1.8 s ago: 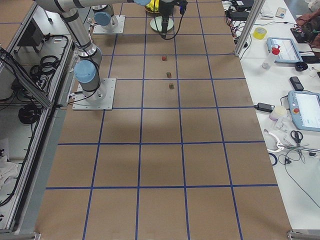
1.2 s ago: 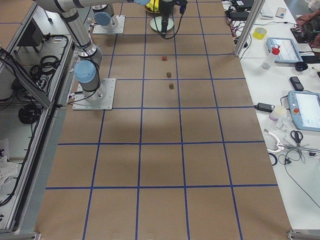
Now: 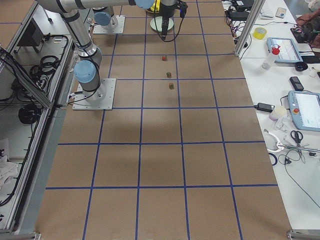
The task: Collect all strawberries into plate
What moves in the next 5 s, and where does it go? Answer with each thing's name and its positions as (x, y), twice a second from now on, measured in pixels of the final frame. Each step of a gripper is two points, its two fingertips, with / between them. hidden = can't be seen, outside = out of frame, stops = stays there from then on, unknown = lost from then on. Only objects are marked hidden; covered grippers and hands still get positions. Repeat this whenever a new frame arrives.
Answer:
robot's right gripper: (164, 29)/(164, 39) (163, 32)/(163, 42) (162, 33)/(163, 43) (163, 37)/(164, 46) (164, 41)/(165, 50) (163, 44)/(165, 53) (163, 48)/(166, 58) (164, 51)/(166, 60) (163, 53)/(166, 62) stops

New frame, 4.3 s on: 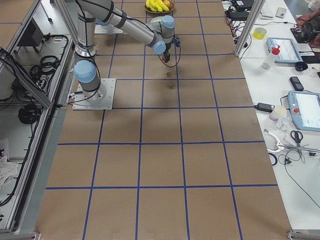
red strawberry: (164, 58) (164, 58) (164, 58) (165, 53) (166, 46) (165, 46) (164, 47) (163, 48) (163, 48) hidden hidden
robot's left gripper: outside outside outside outside outside outside outside outside outside outside (165, 7)/(167, 13)
robot's right gripper: (162, 54)/(165, 63) (162, 55)/(165, 63) (162, 57)/(164, 61) (165, 55)/(166, 58) (165, 45)/(166, 48) (162, 44)/(163, 47) (161, 45)/(162, 48) (163, 41)/(165, 47) (168, 39)/(170, 48) (174, 50)/(175, 58) (171, 61)/(171, 70)

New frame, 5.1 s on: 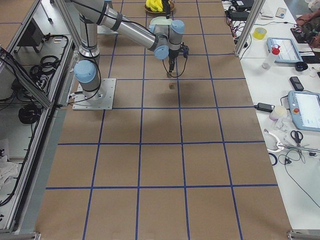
red-green strawberry: (169, 75) (169, 75) (169, 75) (170, 74) (172, 72) (174, 70) (172, 62) (169, 54) (167, 48) (166, 48) (164, 48)
robot's left gripper: (164, 11)/(167, 18) (166, 29)/(169, 35) (165, 40)/(168, 47) (163, 45)/(166, 52) (161, 47)/(163, 52) (161, 48)/(162, 51) (163, 42)/(164, 45) (164, 31)/(164, 33) (160, 20)/(161, 22) stops
robot's right gripper: (170, 63)/(170, 72) (168, 67)/(170, 76) (168, 69)/(171, 78) (167, 72)/(169, 78) (168, 74)/(169, 77) (173, 69)/(174, 72) (173, 60)/(174, 64) (169, 50)/(169, 53) (165, 45)/(165, 49) (163, 45)/(163, 48) (162, 45)/(162, 48)

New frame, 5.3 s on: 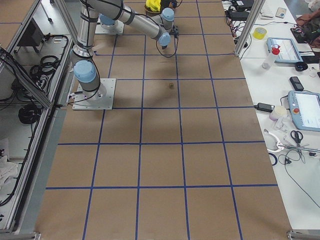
red-green strawberry: (163, 48) (163, 48) (163, 48) hidden hidden hidden hidden hidden hidden (159, 21) (156, 23)
red-green strawberry: (171, 86) (171, 86) (171, 86) (171, 86) (171, 86) (171, 86) (171, 86) (171, 86) (171, 86) (173, 83) (176, 76)
robot's left gripper: (159, 18)/(160, 23) (162, 12)/(163, 18) (163, 16)/(165, 21) (164, 28)/(167, 35) (163, 42)/(166, 48) (163, 44)/(165, 50) (164, 46)/(165, 48) (169, 31)/(169, 33) (162, 21)/(162, 23) (158, 20)/(159, 23) (161, 13)/(163, 18)
robot's right gripper: (162, 44)/(163, 48) (164, 41)/(165, 49) (170, 47)/(171, 56) (174, 59)/(176, 69) (171, 69)/(177, 78) (170, 76)/(178, 83) (169, 79)/(178, 86) (166, 82)/(175, 88) (168, 84)/(173, 88) (172, 84)/(175, 86) (174, 73)/(177, 76)

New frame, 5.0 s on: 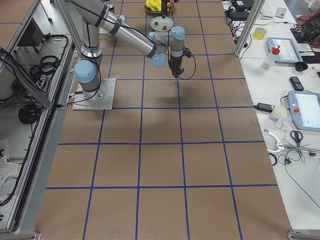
red-green strawberry: (176, 76) (173, 56) (170, 51) (166, 49) (164, 47) (164, 47) (164, 47) hidden hidden hidden hidden
robot's left gripper: (161, 13)/(163, 19) (166, 9)/(167, 15) (166, 10)/(167, 16) (165, 11)/(167, 17) (165, 12)/(167, 18) (165, 14)/(166, 20) (164, 22)/(167, 28) (163, 36)/(167, 43) (161, 43)/(164, 50) (163, 46)/(164, 49) (168, 37)/(169, 39)
robot's right gripper: (174, 74)/(177, 77) (172, 53)/(173, 56) (167, 44)/(168, 47) (163, 44)/(164, 48) (162, 45)/(163, 49) (163, 40)/(166, 49) (168, 48)/(171, 57) (170, 48)/(172, 58) (166, 39)/(169, 49) (168, 34)/(171, 44) (169, 34)/(171, 44)

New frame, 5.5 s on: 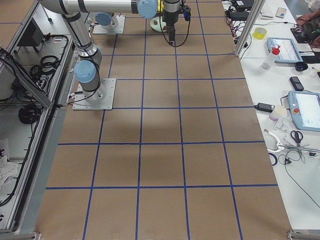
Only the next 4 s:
robot's left gripper: (163, 20)/(163, 23) (157, 20)/(157, 23) (162, 14)/(162, 19) outside outside outside stops

